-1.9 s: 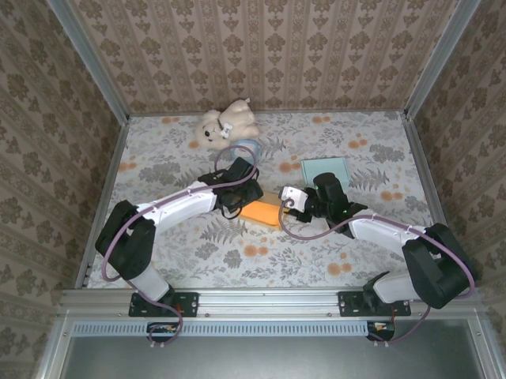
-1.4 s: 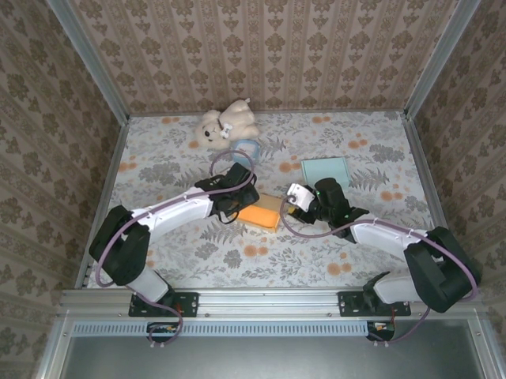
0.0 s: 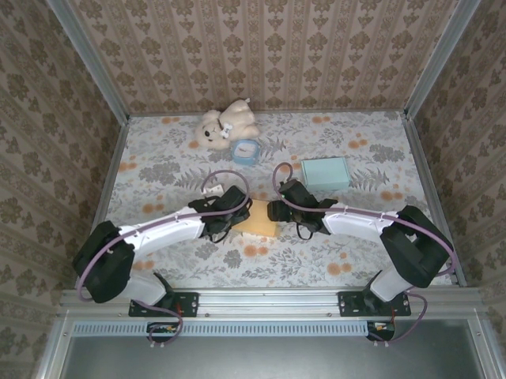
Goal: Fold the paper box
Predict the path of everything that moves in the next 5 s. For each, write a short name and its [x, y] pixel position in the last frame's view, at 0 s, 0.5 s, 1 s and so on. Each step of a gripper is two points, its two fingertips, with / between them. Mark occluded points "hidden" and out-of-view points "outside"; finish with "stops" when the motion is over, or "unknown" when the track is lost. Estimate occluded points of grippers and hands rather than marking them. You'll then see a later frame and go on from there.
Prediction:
robot's left gripper: [218, 219]/[239, 209] [210, 225]/[233, 219] [211, 222]/[236, 215] [216, 222]/[240, 206] [221, 227]/[245, 211] [227, 225]/[250, 209] [228, 231]/[252, 215] [227, 236]/[251, 221] [229, 235]/[250, 221] [232, 235]/[251, 221] [234, 234]/[252, 221]

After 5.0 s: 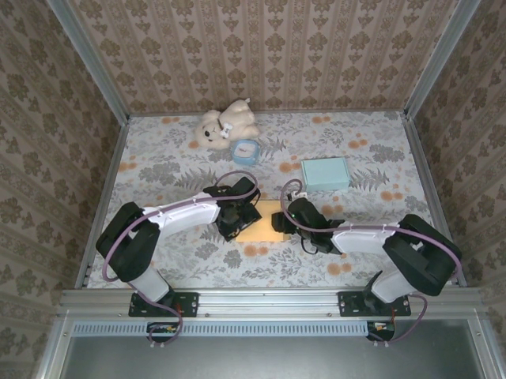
robot's right gripper: [275, 217]/[292, 215] [278, 227]/[294, 223] [275, 237]/[289, 234] [271, 238]/[283, 236] [272, 240]/[284, 237] [272, 240]/[283, 237] [272, 240]/[283, 237] [273, 239]/[283, 237] [274, 236]/[284, 233] [272, 231]/[284, 227] [269, 224]/[282, 220]

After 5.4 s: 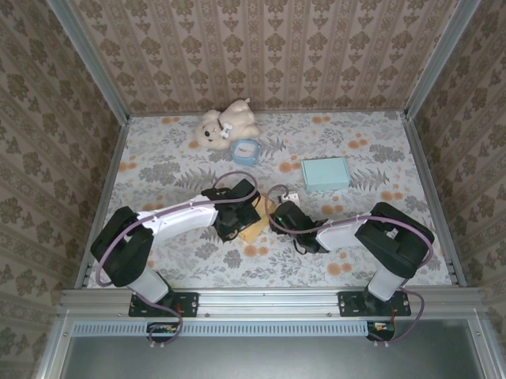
robot's left gripper: [231, 233]/[251, 220] [223, 195]/[246, 189] [233, 188]/[253, 187] [241, 197]/[260, 197] [245, 199]/[265, 199] [234, 205]/[253, 201] [223, 215]/[244, 211] [227, 224]/[249, 222] [234, 230]/[256, 228] [234, 231]/[257, 229] [225, 218]/[247, 212]
robot's right gripper: [274, 216]/[286, 214] [283, 208]/[289, 208] [279, 212]/[279, 212] [274, 209]/[274, 209] [274, 208]/[274, 209] [277, 209]/[277, 209] [281, 227]/[282, 227] [269, 244]/[270, 244] [264, 244]/[264, 244] [264, 243]/[265, 243] [269, 234]/[269, 234]

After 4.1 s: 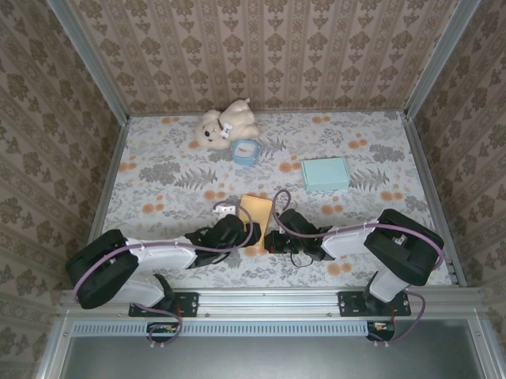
orange paper box: [254, 219] [253, 218] [253, 218] [253, 218] [253, 218] [252, 218] [252, 219] [252, 218] [253, 208] [254, 198] [255, 194]
robot's left gripper: [234, 230]/[256, 229] [234, 230]/[257, 228] [220, 216]/[241, 209] [217, 238]/[236, 229] [230, 241]/[247, 229] [236, 241]/[252, 229] [233, 239]/[248, 227] [225, 224]/[239, 212] [222, 197]/[236, 185] [229, 184]/[245, 174] [227, 185]/[244, 176]
robot's right gripper: [264, 243]/[264, 243] [264, 242]/[265, 242] [272, 228]/[276, 228] [270, 191]/[285, 187] [251, 196]/[264, 189] [250, 200]/[262, 194] [253, 205]/[265, 199] [260, 206]/[268, 204] [262, 191]/[271, 190] [270, 184]/[279, 185] [275, 189]/[285, 190]

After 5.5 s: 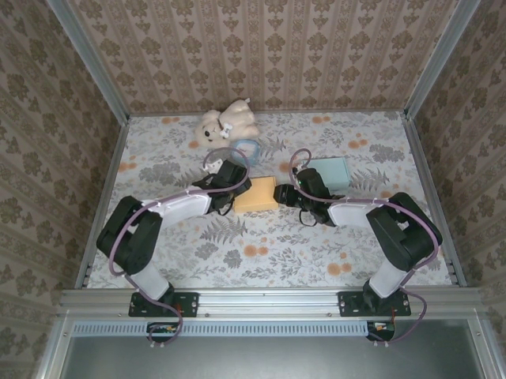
robot's left gripper: [224, 190]/[241, 180] [232, 188]/[249, 179] [226, 182]/[245, 172] [181, 158]/[207, 147] [138, 185]/[166, 176] [147, 188]/[174, 184] [151, 183]/[178, 182] [151, 183]/[178, 182] [151, 183]/[178, 182] [153, 178]/[180, 178] [155, 179]/[182, 179]
robot's right gripper: [276, 191]/[286, 193] [274, 194]/[283, 196] [280, 189]/[291, 191] [330, 159]/[359, 166] [364, 178]/[392, 188] [344, 181]/[371, 184] [344, 173]/[372, 176] stops

